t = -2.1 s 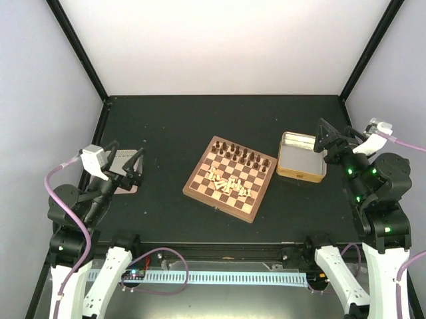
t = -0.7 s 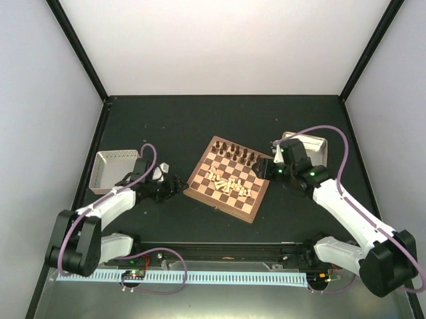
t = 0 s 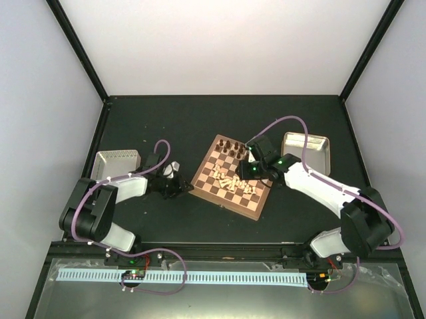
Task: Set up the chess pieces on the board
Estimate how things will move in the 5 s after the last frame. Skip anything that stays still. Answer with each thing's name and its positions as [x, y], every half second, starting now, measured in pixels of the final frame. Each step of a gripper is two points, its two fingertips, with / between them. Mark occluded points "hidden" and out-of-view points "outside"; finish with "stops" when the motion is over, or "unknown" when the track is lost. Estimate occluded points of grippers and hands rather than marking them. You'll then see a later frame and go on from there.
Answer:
white chess piece: [243, 182] [244, 181] hidden hidden hidden hidden [219, 163] [218, 165] hidden hidden hidden
left gripper: [189, 183]/[194, 188] [192, 181]/[196, 185] [187, 176]/[192, 181] [185, 171]/[190, 177] [184, 168]/[189, 174] [198, 168]/[201, 173] [215, 171]/[218, 174] [220, 169]/[223, 174] [220, 164]/[222, 170] [211, 156]/[215, 164] [185, 148]/[198, 157]
right gripper: [237, 173]/[240, 166] [242, 177]/[243, 169] [241, 180]/[243, 174] [240, 181]/[242, 176] [240, 181]/[242, 177] [237, 169]/[239, 166] [224, 161]/[226, 159] [217, 163]/[218, 160] [217, 162]/[218, 159] [219, 161]/[220, 159] [223, 162]/[224, 160]

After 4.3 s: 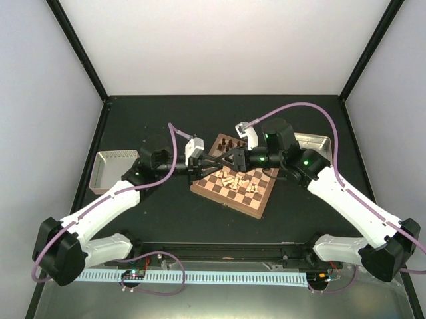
left gripper: [221, 159]/[222, 167] [196, 151]/[205, 160] [170, 143]/[188, 153] [145, 135]/[171, 146] [146, 138]/[171, 147] [147, 141]/[172, 148] [148, 143]/[172, 148] stops
right gripper: [217, 161]/[218, 158] [221, 162]/[222, 159] [226, 163]/[227, 160] [230, 164]/[232, 161] [224, 172]/[226, 170] [217, 181]/[221, 178] [212, 187]/[216, 184] [212, 186]/[216, 182] [212, 185]/[216, 181] [212, 184]/[216, 179] [215, 182]/[219, 177]

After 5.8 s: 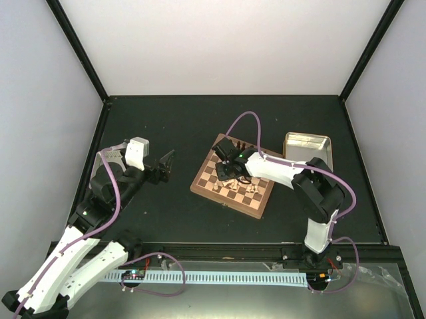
left gripper: [150, 144]/[174, 150] [151, 144]/[175, 151] [151, 145]/[175, 151] [151, 145]/[176, 151] [151, 145]/[176, 152] [151, 145]/[176, 153] [152, 146]/[176, 154] [156, 148]/[179, 156] [164, 151]/[186, 159] [170, 152]/[191, 160] [171, 152]/[192, 160]
right gripper: [220, 179]/[224, 175] [229, 184]/[233, 180] [240, 190]/[243, 187] [250, 197]/[254, 193] [253, 196]/[257, 193] [252, 192]/[257, 191] [250, 191]/[255, 189] [247, 187]/[252, 185] [247, 181]/[252, 178] [252, 185]/[255, 180] [253, 188]/[255, 182]

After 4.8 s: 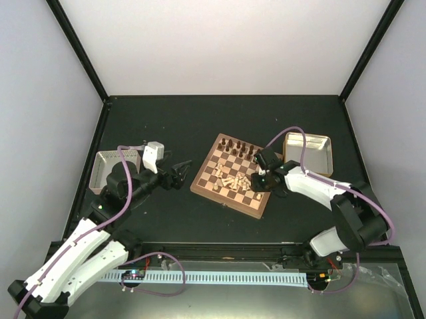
white chess rook: [248, 183] [248, 183] [248, 183] hidden hidden [234, 156] [218, 167] [218, 172] hidden hidden hidden
left gripper: [171, 152]/[192, 160] [171, 152]/[193, 160] [172, 152]/[193, 160] [172, 152]/[193, 160] [174, 153]/[194, 161] [186, 156]/[201, 165] [208, 159]/[214, 166] [215, 167]/[218, 171] [217, 170]/[219, 173] [213, 172]/[214, 176] [206, 174]/[206, 179]
right gripper: [252, 189]/[254, 183] [252, 187]/[254, 181] [249, 186]/[251, 180] [247, 185]/[250, 181] [246, 184]/[248, 181] [234, 161]/[236, 158] [219, 171]/[221, 167] [217, 175]/[219, 171] [217, 177]/[219, 171] [221, 175]/[223, 167] [227, 170]/[228, 163]

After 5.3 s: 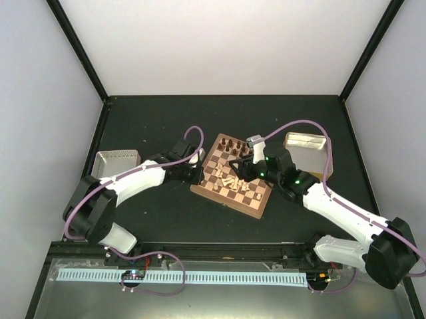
left gripper: [201, 175]/[201, 181] [203, 175]/[202, 182] [204, 176]/[203, 182] [203, 173]/[202, 179] [176, 156]/[187, 163] [138, 146]/[162, 152] [128, 148]/[154, 156] [132, 151]/[158, 158] stops
right gripper: [230, 167]/[230, 161] [231, 167]/[231, 161] [232, 166]/[231, 160] [231, 166]/[231, 160] [226, 167]/[226, 161] [220, 169]/[221, 163] [218, 170]/[219, 165] [218, 169]/[220, 165] [212, 170]/[215, 166] [203, 173]/[206, 170] [203, 177]/[206, 174]

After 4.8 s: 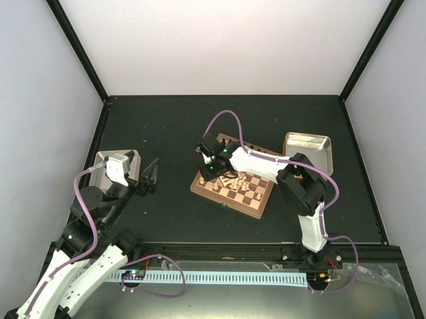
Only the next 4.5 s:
left gripper: [133, 151]/[159, 158] [133, 151]/[159, 158] [134, 151]/[160, 158] [134, 151]/[160, 159] [135, 152]/[161, 159] [136, 152]/[161, 159] [142, 152]/[166, 160] [157, 154]/[179, 161] [193, 160]/[202, 162] [206, 163]/[209, 167]
right gripper: [204, 177]/[206, 174] [203, 177]/[206, 174] [205, 177]/[209, 172] [208, 175]/[211, 171] [210, 175]/[213, 170] [209, 175]/[212, 171] [210, 173]/[213, 170] [213, 167]/[215, 163] [207, 168]/[210, 164] [205, 170]/[207, 166]

